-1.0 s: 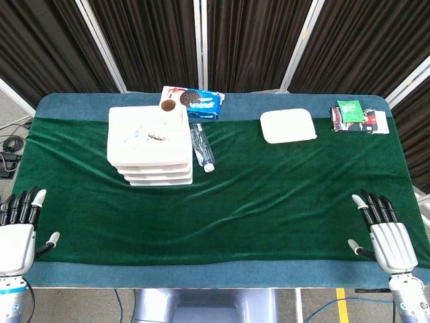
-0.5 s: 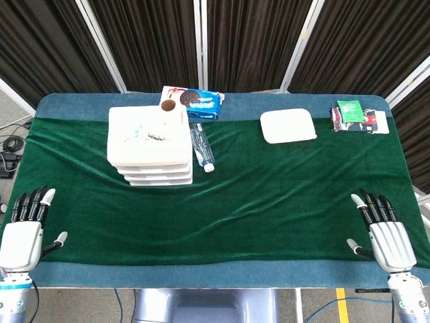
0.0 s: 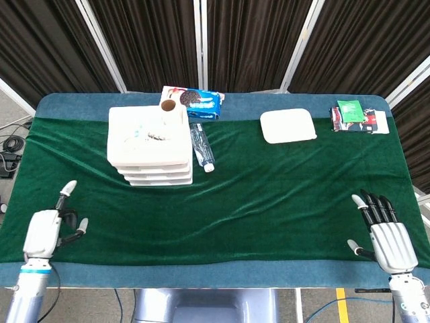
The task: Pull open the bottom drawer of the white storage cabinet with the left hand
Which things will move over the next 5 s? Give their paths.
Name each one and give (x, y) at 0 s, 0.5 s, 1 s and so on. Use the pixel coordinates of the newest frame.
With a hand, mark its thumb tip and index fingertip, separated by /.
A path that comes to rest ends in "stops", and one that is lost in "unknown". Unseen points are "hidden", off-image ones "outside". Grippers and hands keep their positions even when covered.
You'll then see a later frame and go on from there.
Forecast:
translucent plastic bottom drawer: (155, 153) (155, 153) (155, 153) (155, 153) (155, 153) (155, 154) (157, 155) (156, 159) (156, 162) (155, 166) (156, 172)
left robot hand: (86, 219)/(75, 182) (123, 205)/(124, 177) (146, 202)/(148, 178) (154, 199)/(159, 178) (161, 196)/(160, 177) (162, 194)/(160, 176) (164, 198)/(163, 179) (163, 204)/(169, 184) (161, 208)/(168, 188) (161, 212)/(168, 191) (162, 218)/(171, 197)
right robot hand: (349, 241)/(353, 196) (352, 240)/(358, 195) (356, 238)/(364, 193) (357, 238)/(365, 192) (356, 238)/(365, 192) (354, 239)/(362, 193) stops

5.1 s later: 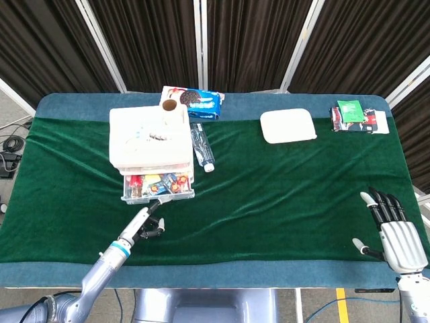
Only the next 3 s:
translucent plastic bottom drawer: (157, 174) (157, 178) (157, 181) stops
left robot hand: (162, 219)/(171, 199) (162, 223)/(171, 203) (162, 226)/(171, 205) (162, 228)/(171, 206) (161, 229)/(170, 207) (160, 234)/(169, 209) (147, 249)/(157, 219)

